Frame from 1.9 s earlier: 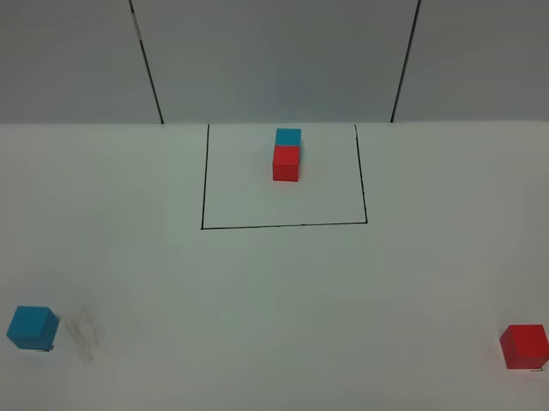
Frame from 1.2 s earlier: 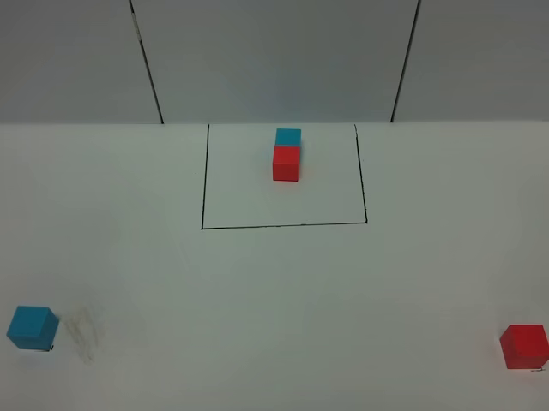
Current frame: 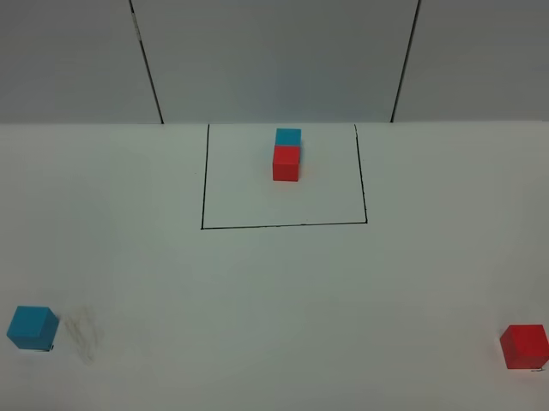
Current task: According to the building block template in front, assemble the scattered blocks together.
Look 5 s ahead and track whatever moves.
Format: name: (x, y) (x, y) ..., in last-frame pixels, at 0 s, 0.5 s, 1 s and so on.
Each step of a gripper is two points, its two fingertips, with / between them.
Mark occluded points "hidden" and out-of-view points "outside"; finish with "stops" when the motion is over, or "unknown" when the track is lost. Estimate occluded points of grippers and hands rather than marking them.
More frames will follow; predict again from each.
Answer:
left gripper: outside outside outside outside outside outside outside outside (4, 277)/(0, 276) (11, 289)/(0, 288) (32, 283)/(0, 281)

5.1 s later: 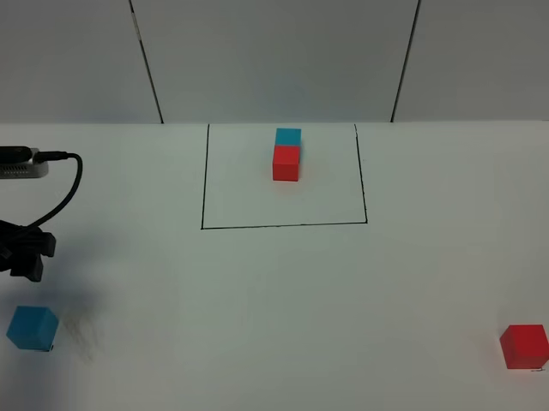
blue cube: (33, 328) (33, 328) (33, 328) (33, 328) (33, 328) (33, 328) (33, 328) (33, 328) (28, 330) (28, 330) (23, 335)
left gripper: (36, 280)/(0, 278) (46, 310)/(0, 309) (51, 310)/(0, 309) (54, 315)/(0, 314) (58, 331)/(0, 331) (62, 333)/(0, 333) (63, 335)/(0, 335) (59, 336)/(1, 338) (48, 336)/(3, 336) (48, 336)/(2, 336) (45, 342)/(0, 341)

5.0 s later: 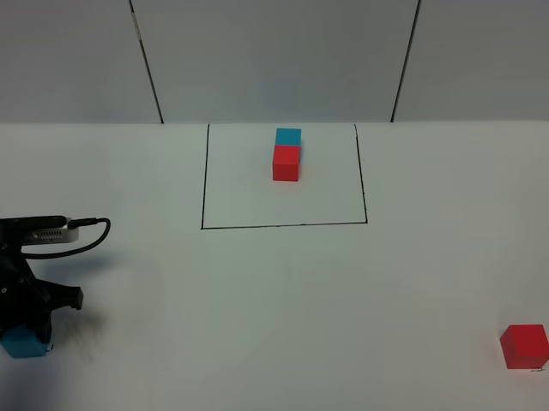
blue cube: (23, 335) (6, 308) (19, 259) (69, 248) (123, 238) (156, 250) (202, 247) (240, 251) (253, 264) (253, 275) (250, 277)
left gripper: (45, 342)/(0, 341) (27, 318)/(0, 314) (31, 270)/(0, 249) (61, 276)/(63, 241) (112, 267)/(121, 234) (146, 278)/(155, 243) (196, 274)/(202, 240) (234, 281)/(240, 245) (254, 287)/(253, 252) (256, 297)/(253, 262) (250, 299)/(250, 265)

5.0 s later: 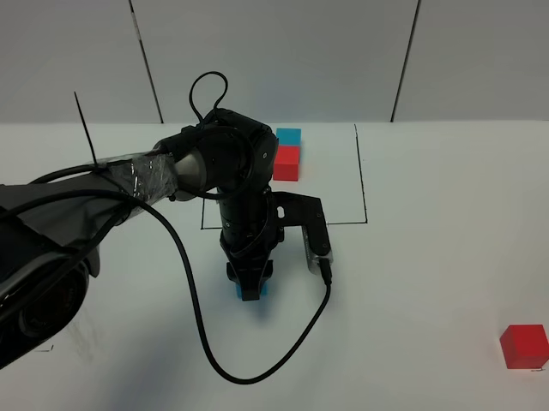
left gripper: (250, 299)/(250, 265) (249, 297)/(247, 262) (249, 297)/(247, 263) (249, 299)/(247, 265) (249, 302)/(247, 265) (247, 308)/(245, 261) (243, 308)/(244, 253) (239, 290)/(241, 237) (236, 272)/(239, 221) (173, 203)/(191, 160) (127, 153)/(155, 116)

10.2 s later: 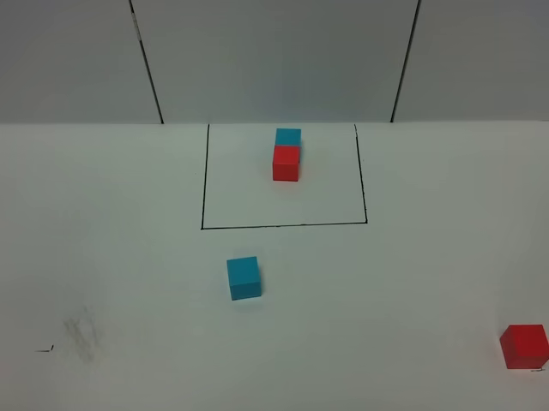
right gripper: outside outside outside (537, 309)/(547, 309) (527, 313)/(547, 313) (511, 321)/(547, 321) (499, 324)/(547, 324) (494, 333)/(547, 333) (491, 340)/(547, 340) (490, 347)/(547, 347) (488, 353)/(547, 353)

